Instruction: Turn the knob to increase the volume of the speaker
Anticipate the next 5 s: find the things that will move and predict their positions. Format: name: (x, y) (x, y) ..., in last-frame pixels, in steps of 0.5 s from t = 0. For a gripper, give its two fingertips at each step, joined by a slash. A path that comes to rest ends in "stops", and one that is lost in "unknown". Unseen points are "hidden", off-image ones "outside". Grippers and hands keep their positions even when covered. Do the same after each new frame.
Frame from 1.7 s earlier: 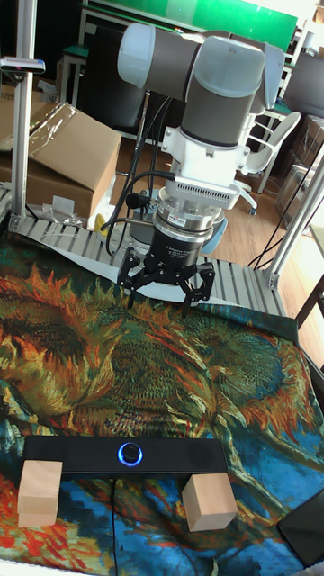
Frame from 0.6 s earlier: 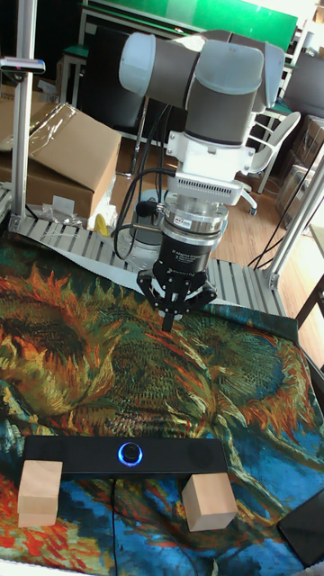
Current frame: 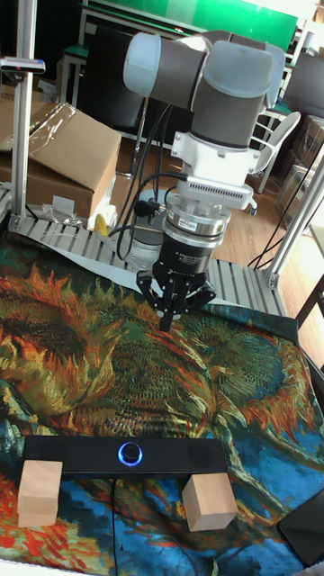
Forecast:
black two-finger gripper: (162, 331)/(167, 332) (167, 342)/(171, 343) (170, 353)/(174, 354) (169, 357)/(173, 358) (179, 363)/(184, 364) (174, 364)/(178, 365) (164, 370)/(179, 371) (150, 375)/(174, 375) (140, 386)/(167, 384) (134, 402)/(164, 399) (128, 419)/(160, 413)

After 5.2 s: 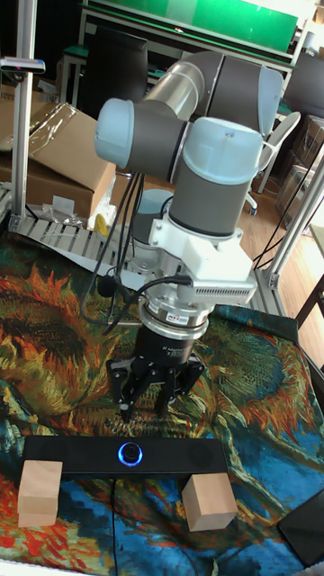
black two-finger gripper: (127, 422)/(159, 416) (127, 419)/(160, 416) (120, 419)/(154, 416) (121, 424)/(153, 421) (123, 435)/(156, 432) (121, 439)/(153, 438) (118, 442)/(149, 440) (118, 445)/(149, 442) (118, 448)/(149, 445) (118, 451)/(147, 448) (119, 455)/(146, 452)

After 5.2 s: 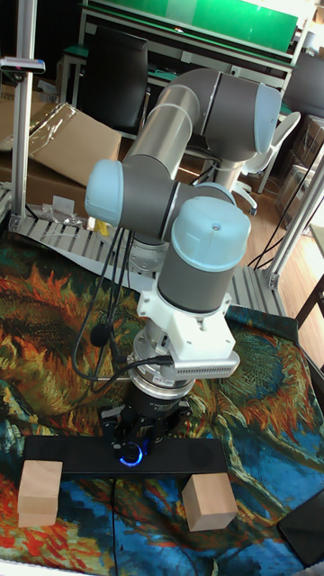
black speaker with blue-lit knob: (125, 457) (125, 457) (125, 457) (125, 457) (125, 458) (125, 459) (126, 460) (127, 463) (128, 467) (129, 470) (129, 473)
wooden block: (40, 486) (40, 486) (40, 486) (40, 486) (40, 487) (40, 488) (40, 489) (40, 492) (39, 495) stops
wooden block: (39, 503) (39, 503) (39, 503) (39, 503) (39, 503) (39, 504) (39, 506) (39, 508) (38, 511) stops
wooden block: (210, 502) (210, 502) (210, 502) (210, 502) (210, 503) (210, 504) (210, 506) (211, 509) (212, 517) (213, 521) (214, 527)
black two-finger gripper: (119, 457)/(146, 453) (118, 459)/(144, 455) (119, 459)/(142, 456) (121, 459)/(142, 456) (122, 460)/(141, 457) (122, 461)/(142, 458) (122, 461)/(142, 460) (123, 463)/(143, 463) (123, 466)/(144, 467) (123, 468)/(145, 471) (123, 470)/(145, 474)

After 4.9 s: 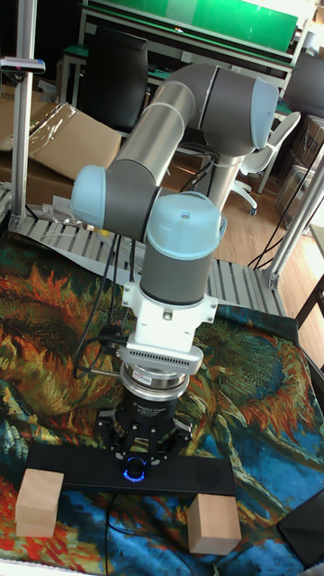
black speaker with blue-lit knob: (130, 472) (126, 479) (123, 483) (120, 480) (116, 478) (116, 475) (117, 476) (117, 478) stops
wooden block: (39, 497) (38, 499) (36, 503) stops
wooden block: (38, 513) (37, 515) (35, 519) stops
wooden block: (214, 524) (214, 540) (214, 550) stops
black two-finger gripper: (124, 469)/(146, 472) (119, 474)/(142, 479) (114, 477)/(137, 483) (112, 473)/(136, 477) (112, 468)/(134, 470) (112, 465)/(134, 466) (112, 467)/(135, 469) (112, 468)/(135, 473) (112, 469)/(134, 474) (110, 471)/(133, 475) (110, 473)/(132, 477)

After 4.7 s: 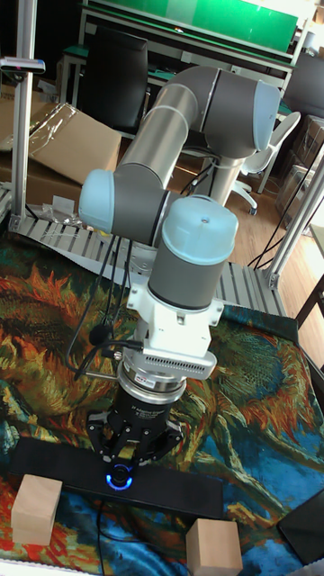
black speaker with blue-lit knob: (116, 479) (116, 480) (116, 480) (116, 480) (114, 478) (113, 477) (114, 479) (116, 481) (116, 483) (111, 484) (106, 485)
wooden block: (214, 550) (214, 550) (214, 550) (214, 550) (214, 551) (214, 552) (215, 556) (215, 565) (216, 570) stops

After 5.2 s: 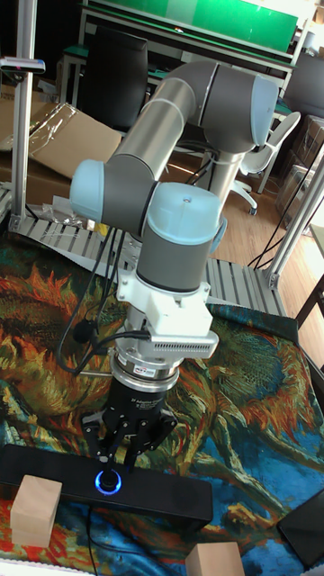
black two-finger gripper: (105, 473)/(128, 471) (103, 473)/(123, 472) (99, 472)/(121, 470) (97, 470)/(120, 468) (97, 467)/(120, 465) (96, 466)/(119, 464) (94, 467)/(117, 466) (96, 470)/(119, 469) (99, 472)/(121, 472) (100, 474)/(122, 475) (99, 475)/(121, 476)

